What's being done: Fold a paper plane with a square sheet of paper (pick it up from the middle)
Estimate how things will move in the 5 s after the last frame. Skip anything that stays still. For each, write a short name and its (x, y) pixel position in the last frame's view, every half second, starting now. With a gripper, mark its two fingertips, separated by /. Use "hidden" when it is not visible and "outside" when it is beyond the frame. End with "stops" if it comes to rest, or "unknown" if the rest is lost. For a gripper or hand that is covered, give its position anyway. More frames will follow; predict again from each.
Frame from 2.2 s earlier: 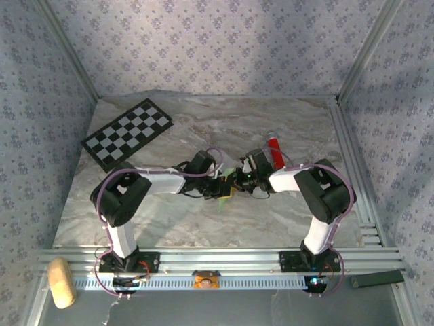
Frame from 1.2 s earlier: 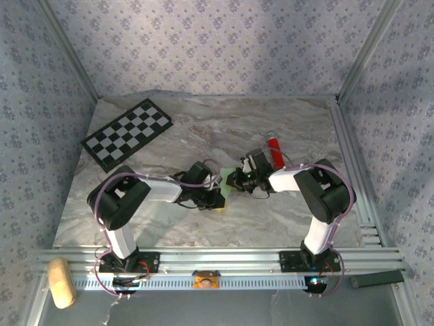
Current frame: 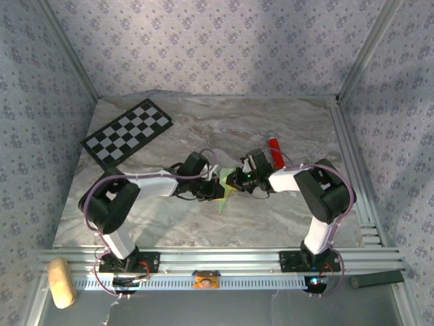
robot's left gripper: (225, 197)/(225, 197) (227, 195)/(227, 195) (224, 201)/(224, 201) (222, 207)/(222, 207) stops
robot's right gripper: (226, 183)/(227, 184) (226, 184)/(228, 184) (228, 184)/(230, 185) (228, 183)/(229, 184) (227, 192)/(229, 192) (234, 182)/(236, 183) (242, 175)/(244, 176) (233, 180)/(234, 181) (233, 181)/(234, 182) (238, 169)/(240, 170) (231, 180)/(232, 181)

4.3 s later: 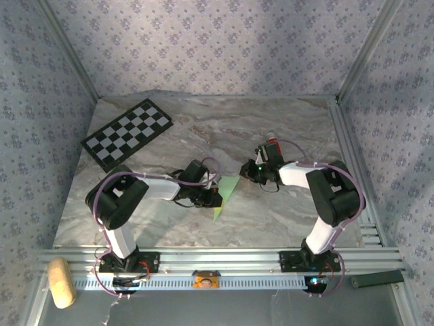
robot's left gripper: (222, 206)/(222, 206) (222, 206)/(222, 206) (222, 206)/(222, 206) (222, 206)/(222, 206) (225, 195)/(226, 195) (226, 198)/(227, 198) (219, 208)/(220, 208) (218, 203)/(220, 203) (226, 204)/(227, 204) (217, 217)/(218, 217) (209, 224)/(210, 224)
robot's right gripper: (241, 173)/(242, 174) (232, 178)/(233, 179) (230, 183)/(231, 183) stops

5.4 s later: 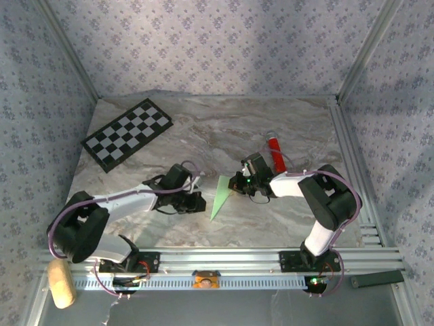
green paper plane: (223, 192) (223, 192) (224, 191) (224, 191) (224, 191) (224, 191) (225, 191) (225, 192) (224, 191) (217, 188) (210, 184)
robot's left gripper: (206, 210)/(206, 210) (212, 194)/(213, 194) (215, 192)/(215, 192) (216, 191)/(217, 191) (215, 194)/(216, 194) (215, 197)/(217, 197) (215, 199)/(218, 198) (214, 200)/(217, 200) (217, 201)/(220, 200) (221, 200)/(223, 199) (216, 193)/(216, 193)
robot's right gripper: (230, 186)/(230, 186) (229, 186)/(230, 186) (229, 186)/(230, 186) (234, 178)/(235, 179) (238, 184)/(240, 185) (239, 185)/(240, 185) (238, 188)/(239, 189) (235, 189)/(237, 190) (232, 191)/(234, 192) (231, 191)/(232, 192) (234, 189)/(236, 189)

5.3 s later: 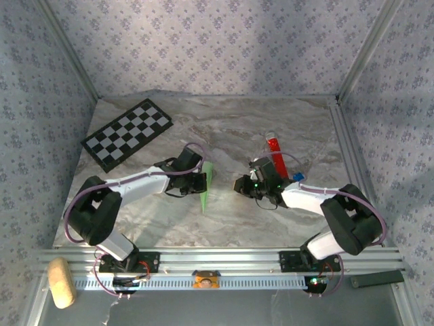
robot's right gripper: (235, 187)/(237, 188) (231, 187)/(234, 189) (230, 188)/(234, 190) (230, 188)/(233, 190) (229, 188)/(233, 190) (228, 188)/(232, 190) stops

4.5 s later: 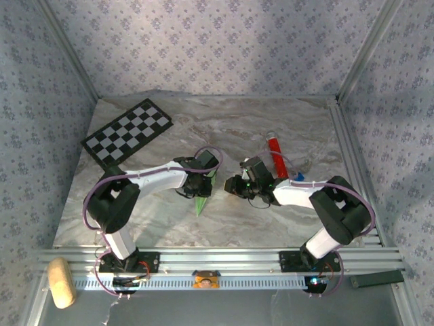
green paper plane: (205, 188) (206, 188) (207, 188) (208, 188) (209, 189) (209, 189) (210, 189) (210, 189) (214, 186) (218, 179) (217, 176)
robot's left gripper: (201, 193)/(205, 193) (201, 195)/(205, 195) (201, 194)/(207, 195) (203, 193)/(207, 194) (203, 196)/(208, 196) (203, 194)/(209, 194) (205, 193)/(208, 194) (205, 195)/(209, 195) (207, 191)/(211, 191) (211, 184)/(217, 184) (213, 181)/(220, 180)
robot's right gripper: (225, 187)/(229, 189) (225, 187)/(229, 189) (225, 187)/(229, 189) (225, 188)/(229, 189) (225, 188)/(229, 189) (225, 188)/(229, 189) (221, 186)/(226, 188) (220, 187)/(225, 189) (226, 185)/(231, 187) (238, 182)/(244, 186) (247, 181)/(254, 185)

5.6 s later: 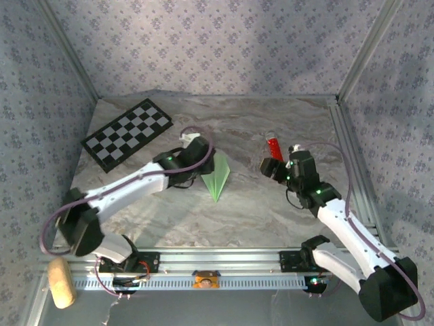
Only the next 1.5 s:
robot's left gripper: (191, 162)/(207, 160) (115, 170)/(139, 160) (114, 164)/(137, 158) (117, 160)/(141, 156)
robot's right gripper: (265, 163)/(281, 170) (286, 160)/(310, 162) (291, 157)/(314, 158) (290, 157)/(313, 158)

